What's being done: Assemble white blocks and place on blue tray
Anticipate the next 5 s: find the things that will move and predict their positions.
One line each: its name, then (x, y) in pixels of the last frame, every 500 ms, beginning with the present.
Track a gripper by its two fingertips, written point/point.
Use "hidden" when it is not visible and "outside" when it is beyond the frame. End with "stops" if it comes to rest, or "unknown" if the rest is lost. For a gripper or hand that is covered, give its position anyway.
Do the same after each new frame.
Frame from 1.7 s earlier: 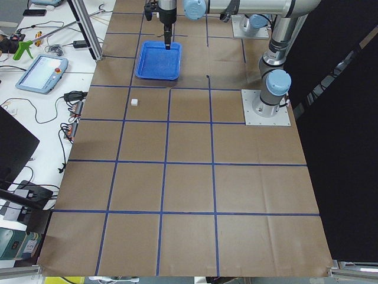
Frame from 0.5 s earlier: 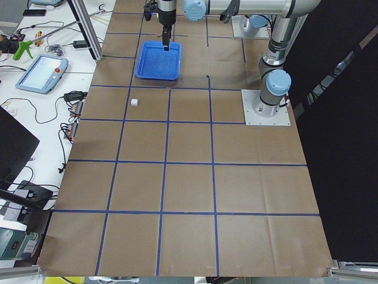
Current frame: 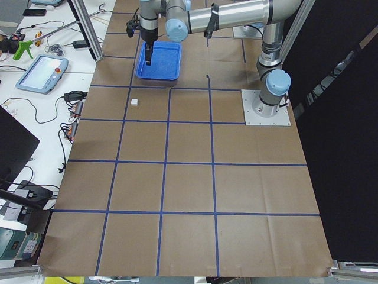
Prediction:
white block: (135, 102) (135, 102) (135, 102) (135, 102) (135, 102) (139, 92) (145, 77) (150, 66) (152, 62) (155, 59) (157, 60)
robot's left gripper: (150, 64)/(152, 52) (134, 88)/(136, 76) (129, 101)/(131, 89) (132, 107)/(133, 97) (134, 107)/(135, 101) (135, 101)/(136, 96) (140, 80)/(141, 76) (152, 67)/(153, 63) (154, 64)/(156, 61) (152, 61)/(158, 60) (155, 64)/(160, 64)
robot's right gripper: outside outside outside outside outside (165, 7)/(154, 6) (164, 13)/(153, 12) (167, 17)/(156, 16) (165, 18)/(156, 17) stops

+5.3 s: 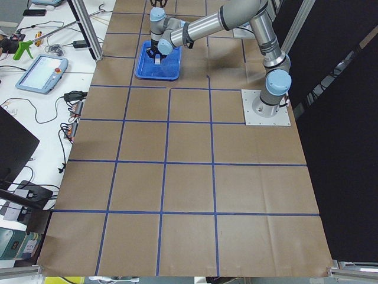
robot's left gripper: (155, 63)/(160, 63) (157, 63)/(163, 64) (152, 60)/(165, 60) (144, 55)/(158, 54) (145, 53)/(158, 49) (157, 52)/(165, 42) (168, 47)/(171, 36) (171, 46)/(174, 34) (175, 51)/(176, 39) (172, 50)/(172, 38) (172, 49)/(172, 38)
robot's right gripper: (161, 14)/(156, 14) (161, 12)/(156, 11) (161, 15)/(157, 15) (162, 20)/(157, 20) (158, 32)/(153, 32) (158, 48)/(153, 47) (162, 56)/(157, 56) (164, 61)/(159, 61) stops

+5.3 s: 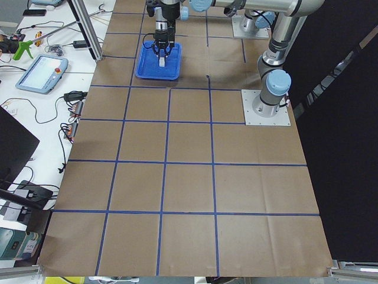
robot's right gripper: (165, 63)/(160, 63) (166, 63)/(160, 63) (166, 63)/(159, 62) (169, 61)/(156, 60) (167, 59)/(154, 58) (164, 52)/(152, 50) (161, 33)/(149, 32) (162, 12)/(153, 8) outside outside outside

